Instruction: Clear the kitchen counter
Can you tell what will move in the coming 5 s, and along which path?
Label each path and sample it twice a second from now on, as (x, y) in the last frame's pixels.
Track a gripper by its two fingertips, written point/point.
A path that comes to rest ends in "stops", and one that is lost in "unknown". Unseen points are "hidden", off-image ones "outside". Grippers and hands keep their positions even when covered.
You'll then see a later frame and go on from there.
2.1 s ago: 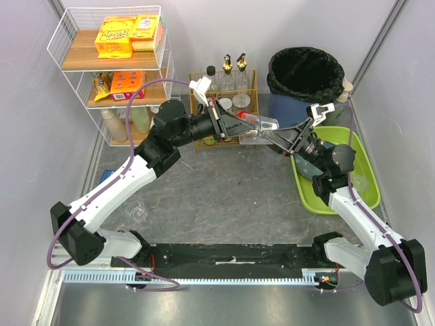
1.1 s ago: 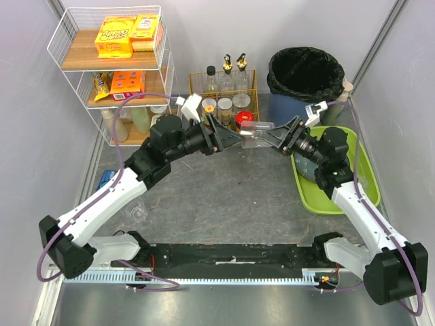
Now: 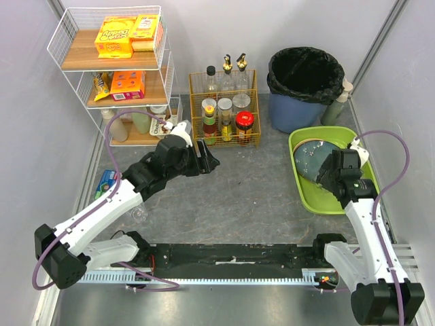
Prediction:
clear drinking glass: (136, 211) (136, 211) (136, 211) (136, 211) (136, 211) (136, 211) (136, 211) (136, 211) (146, 204) (178, 184) (210, 166)
robot's left gripper: (202, 165)/(218, 162) (203, 163)/(219, 161) (201, 157)/(216, 155) (196, 153)/(212, 150) (184, 155)/(202, 152) (154, 174)/(174, 168) (137, 185)/(155, 176) (132, 199)/(145, 188) (143, 195)/(143, 195) (178, 169)/(178, 169) (211, 157)/(211, 157)
robot's right gripper: (320, 178)/(337, 187) (317, 187)/(333, 198) (331, 189)/(347, 200) (337, 190)/(353, 202) (335, 178)/(356, 194) (312, 150)/(332, 160) (301, 150)/(320, 158) (300, 153)/(319, 161) (301, 154)/(320, 162) (293, 156)/(311, 162) (262, 152)/(274, 154)

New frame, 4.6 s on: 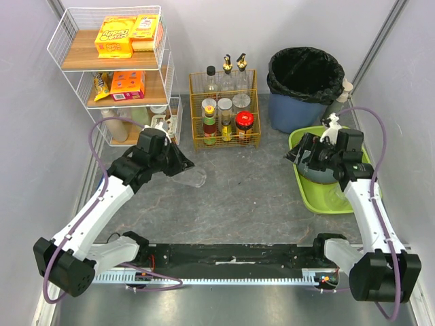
clear drinking glass: (190, 177) (216, 162) (229, 154) (230, 154) (231, 154) (241, 155) (284, 160) (307, 169) (317, 179) (316, 190) (318, 194)
robot's left gripper: (193, 165)/(193, 165) (217, 153)/(217, 153) (227, 145)/(227, 145) (227, 143)/(227, 143) (226, 146)/(226, 146) (212, 151)/(222, 146) (187, 157)/(205, 152) (185, 159)/(203, 156) (186, 164)/(204, 161) (186, 166)/(204, 163) (189, 167)/(206, 165)
robot's right gripper: (284, 156)/(301, 160) (250, 153)/(260, 153) (229, 159)/(233, 157) (232, 154)/(233, 151) (233, 151)/(234, 150) (235, 152)/(244, 153) (278, 153)/(295, 157) (305, 165)/(325, 170) (314, 175)/(334, 181) (309, 186)/(329, 193) (308, 191)/(331, 200)

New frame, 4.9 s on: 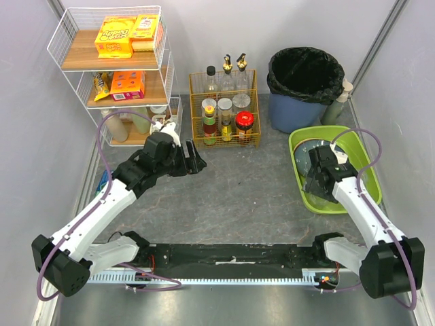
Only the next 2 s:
robot's left gripper: (188, 167)/(205, 164) (189, 167)/(206, 165) (183, 167)/(201, 165) (150, 172)/(171, 172) (126, 183)/(147, 183)
robot's right gripper: (310, 192)/(329, 199) (307, 186)/(331, 196) (314, 166)/(339, 176) (320, 147)/(347, 155) (355, 154)/(386, 163)

